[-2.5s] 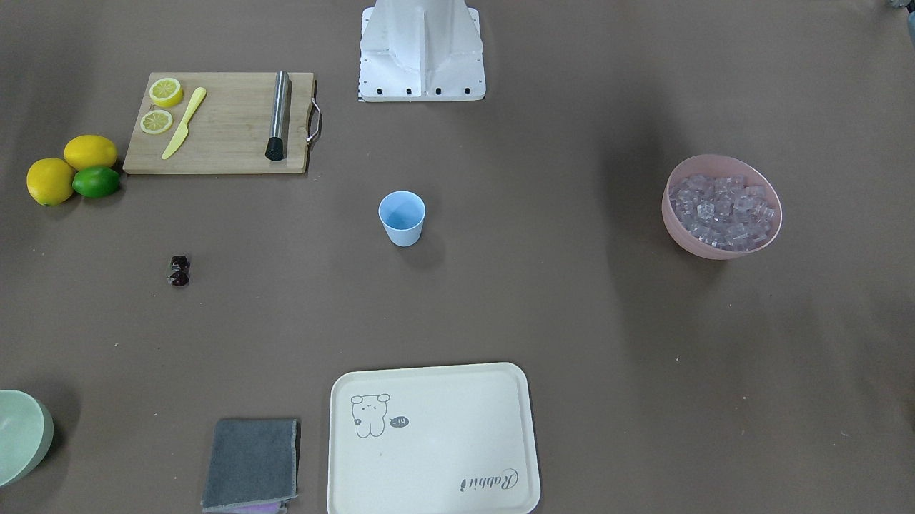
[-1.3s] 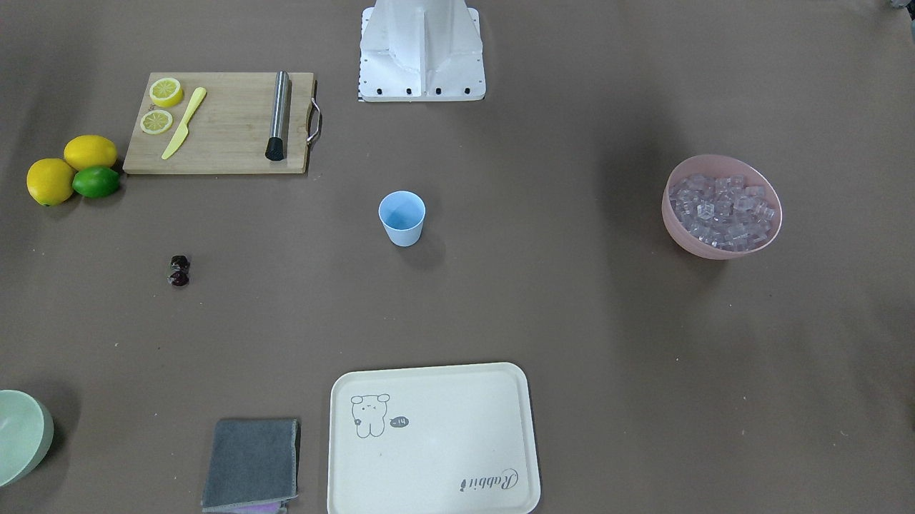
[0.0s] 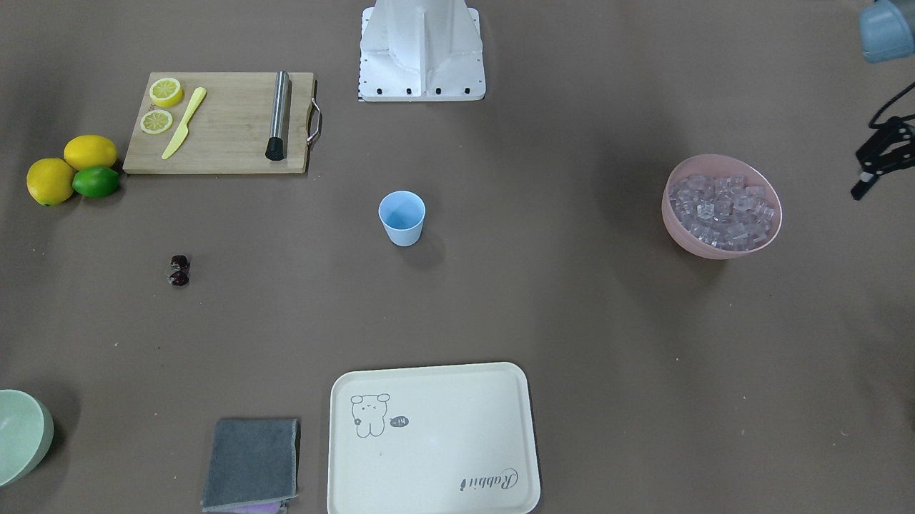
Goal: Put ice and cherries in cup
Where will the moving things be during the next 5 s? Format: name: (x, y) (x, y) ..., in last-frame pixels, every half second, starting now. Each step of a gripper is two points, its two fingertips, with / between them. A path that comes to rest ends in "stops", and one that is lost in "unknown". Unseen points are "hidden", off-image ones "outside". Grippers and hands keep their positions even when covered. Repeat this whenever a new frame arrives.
clear ice cube: (742, 203) (742, 203) (742, 203) (744, 203) (747, 203) (750, 203) (748, 203) (745, 203) (741, 200) (728, 198) (696, 204)
robot's left gripper: outside/(859, 199) (804, 224)/(750, 196) (791, 200)/(747, 170) (762, 199)/(720, 170) (769, 203)/(727, 176) (772, 209)/(730, 184) (766, 212)/(729, 190) (756, 211)/(733, 196) (753, 209)/(732, 196) (748, 200)/(726, 185) (726, 203)/(704, 189)

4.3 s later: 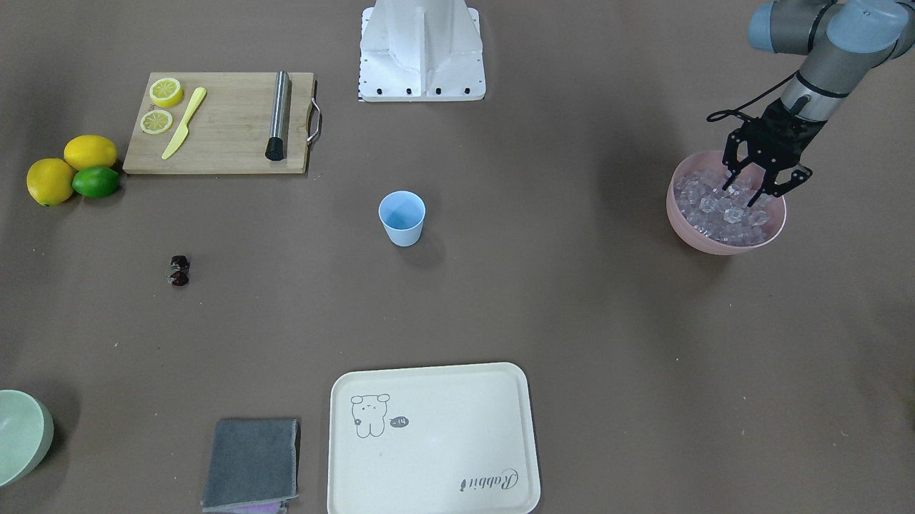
clear ice cube: (738, 196) (706, 202) (670, 208) (540, 202) (446, 183) (417, 183) (406, 189) (406, 203) (405, 217) stops
robot's left gripper: (748, 203)/(727, 189) (740, 198)/(718, 183) (676, 216)/(653, 202) (547, 208)/(525, 194) (442, 186)/(420, 173) (413, 187)/(390, 175) (415, 195)/(392, 183) (414, 209)/(391, 198) (415, 212)/(384, 198) (437, 207)/(390, 183) (531, 201)/(482, 178)

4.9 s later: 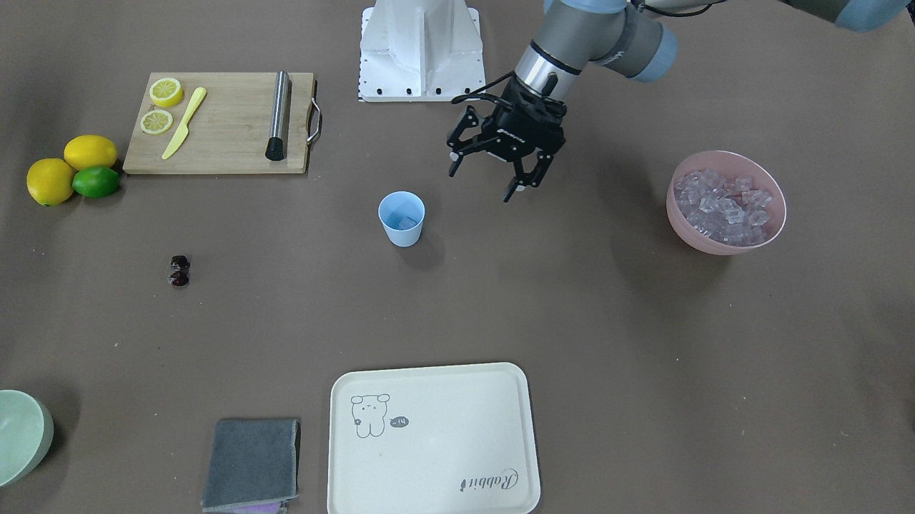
robot's left gripper: (506, 199)/(457, 176) (654, 213)/(604, 190) (740, 198)/(691, 172) (742, 204)/(698, 178) (731, 216)/(700, 196) (745, 212)/(718, 192) (749, 218)/(723, 199) (745, 221)/(722, 205) (743, 221)/(724, 207) (746, 217)/(722, 198) (764, 207)/(738, 186)

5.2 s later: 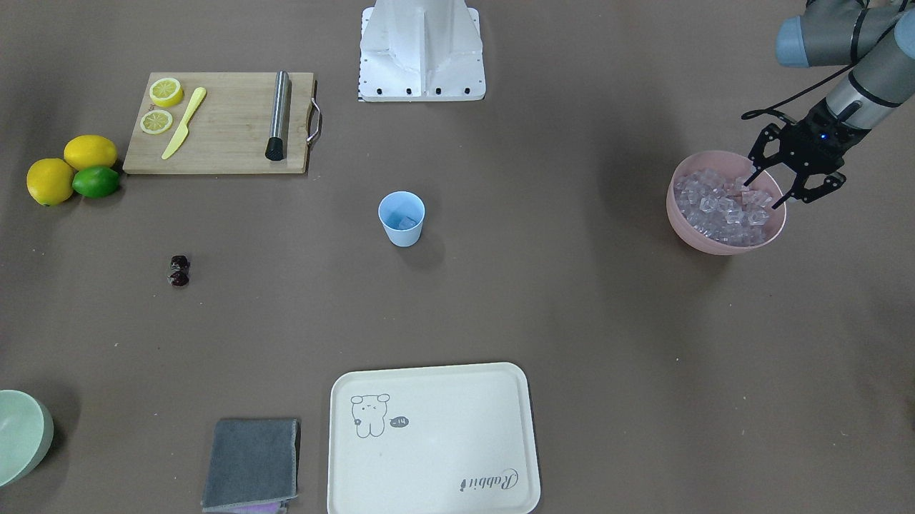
small clear ice cube: (761, 197) (761, 197) (761, 197) (761, 197) (761, 197) (761, 197) (762, 197) (758, 198) (754, 198) (750, 194) (704, 202)
robot's left gripper: (773, 206)/(748, 185) (785, 211)/(762, 194) (780, 212)/(758, 195) (769, 213)/(747, 195) (765, 213)/(745, 195) (775, 200)/(754, 182) (775, 203)/(754, 186) (767, 207)/(747, 190) (760, 204)/(751, 196) (757, 201)/(748, 194) (730, 196)/(721, 188)

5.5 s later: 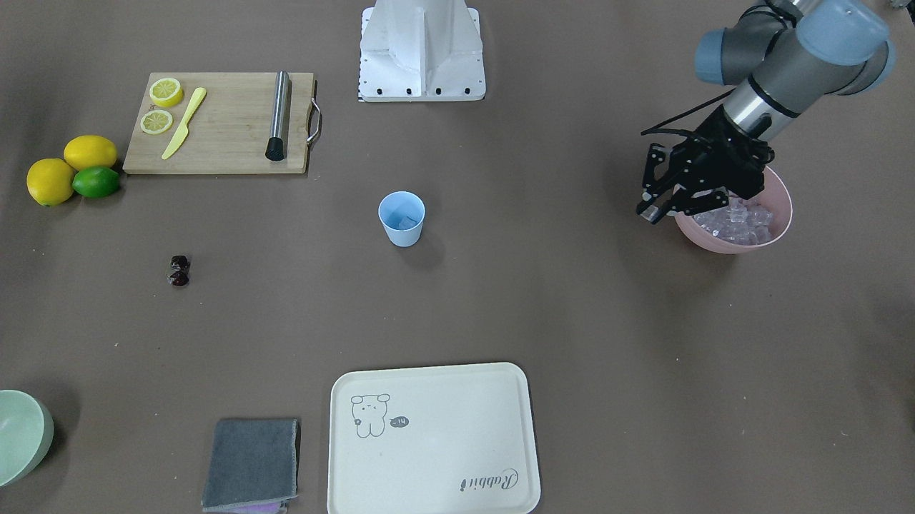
small clear ice cube: (648, 214) (567, 205) (486, 196) (405, 186) (399, 198) (400, 212) (400, 224) stops
robot's left gripper: (647, 220)/(636, 212) (488, 210)/(476, 204) (423, 188)/(411, 183) (402, 188)/(391, 183) (416, 212)/(404, 208) (420, 215)/(402, 209) (451, 210)/(402, 192) (577, 222)/(524, 204) (808, 243)/(743, 223) outside/(859, 216) outside/(869, 214)
robot's right gripper: outside outside outside outside outside outside outside outside (132, 277)/(73, 268) (185, 266)/(128, 258) (192, 260)/(140, 252)

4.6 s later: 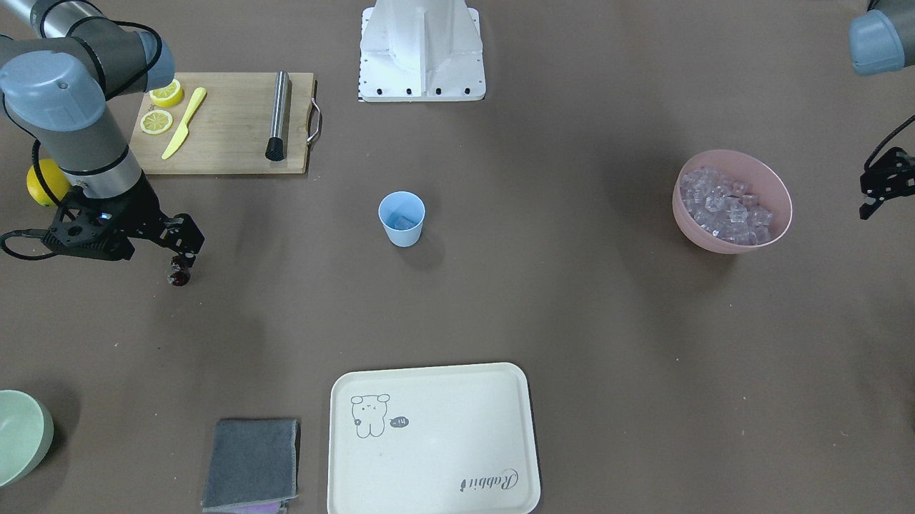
pair of dark cherries: (179, 270) (179, 270) (179, 270) (179, 270) (183, 279) (230, 274) (302, 255) (355, 235) (399, 219) stops
robot's left gripper: outside/(864, 216) outside/(869, 214) outside/(867, 213) outside/(865, 213) outside/(864, 212) outside/(863, 210) outside/(862, 209) outside/(861, 209) outside/(860, 209) outside/(872, 196) outside
robot's right gripper: (189, 263)/(132, 256) (192, 261)/(145, 254) (184, 264)/(154, 260) (179, 266)/(156, 264) (166, 271)/(164, 271) (201, 278)/(200, 278) (321, 239)/(319, 239) (388, 201)/(387, 201) (396, 201)/(384, 201) (380, 220)/(325, 220) (232, 273)/(166, 273)

